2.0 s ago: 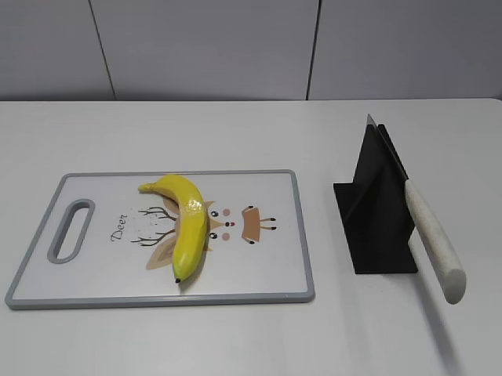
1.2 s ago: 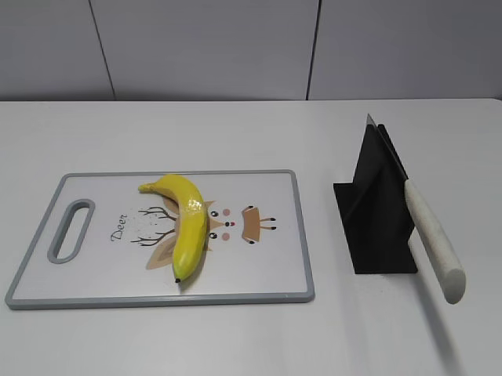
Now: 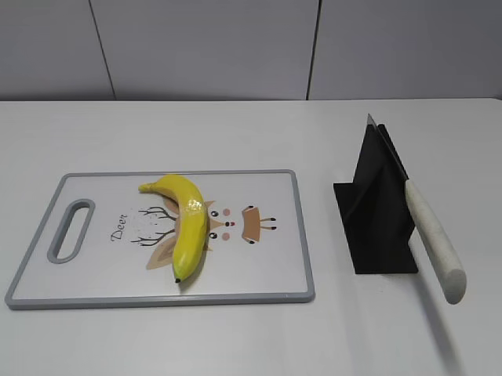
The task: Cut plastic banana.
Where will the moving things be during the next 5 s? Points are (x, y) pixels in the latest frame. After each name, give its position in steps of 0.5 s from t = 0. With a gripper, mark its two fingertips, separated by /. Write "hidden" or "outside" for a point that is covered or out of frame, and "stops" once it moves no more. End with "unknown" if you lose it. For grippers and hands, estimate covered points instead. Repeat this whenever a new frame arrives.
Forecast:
knife with white handle: (414, 205) (414, 205) (414, 205) (414, 205) (414, 205) (418, 181) (422, 152) (423, 120) (351, 38) (266, 68) (196, 103)
robot's left gripper: outside outside outside outside outside outside outside outside outside outside (79, 29)/(82, 73)
robot's right gripper: outside outside (470, 235)/outside (419, 242)/(480, 238) (412, 272)/(456, 267) (423, 272)/(440, 271) (430, 248)/(448, 248) (434, 188)/(453, 188) (384, 96)/(397, 89) (343, 107)/(346, 97) (295, 122)/(292, 112)

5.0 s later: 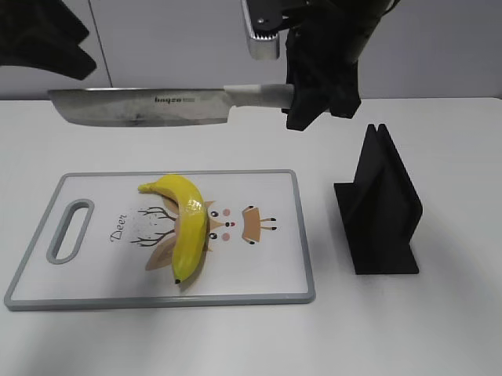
knife with white handle: (196, 103) (195, 112) (194, 121) (193, 125) (193, 124) (193, 129) (196, 156) (202, 191) (204, 198) (194, 145) (195, 132)
robot's left gripper: (79, 29)/(82, 73) (109, 82)/(104, 120) (108, 94)/(101, 130) (121, 111)/(117, 137) (119, 120)/(115, 138) (120, 124)/(119, 130) (127, 151)/(127, 151) (136, 206)/(136, 207) (135, 201)/(135, 202) (118, 148)/(118, 149) (112, 132)/(112, 136)
robot's right gripper: (295, 122)/(292, 112) (287, 135)/(284, 125) (283, 131)/(280, 121) (282, 132)/(279, 122) (280, 128)/(278, 118) (276, 128)/(274, 118) (275, 158)/(274, 150) (273, 211)/(272, 203) (272, 208)/(271, 200) (274, 150)/(273, 141) (275, 140)/(274, 131)

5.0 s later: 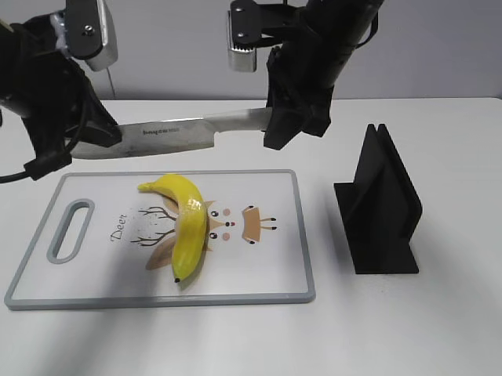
knife with white handle: (195, 132) (205, 134) (253, 89) (301, 58) (397, 105) (438, 147) (431, 151) (423, 161) (410, 168) (405, 183) (405, 183)
robot's left gripper: (112, 132)/(112, 136) (115, 96)/(124, 147) outside/(11, 133) outside outside outside stops
robot's right gripper: (275, 140)/(274, 131) (279, 141)/(278, 131) (305, 112)/(311, 104) (333, 91)/(345, 87) (412, 149)/(428, 147) (453, 192)/(471, 191) (440, 183)/(457, 184) (429, 202)/(445, 202) (414, 209)/(430, 209) (394, 217)/(452, 216) (392, 207)/(457, 198)

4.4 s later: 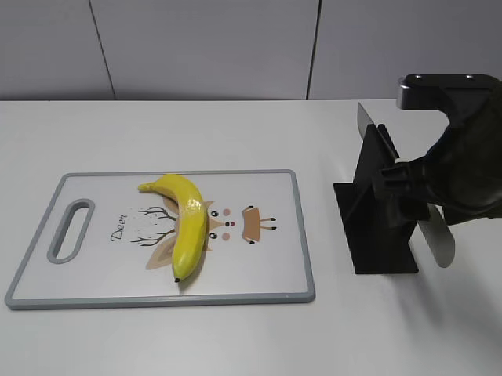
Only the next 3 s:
robot's right gripper: (397, 216)/(446, 215) (393, 210)/(458, 203) (435, 232)/(491, 202) outside outside outside outside

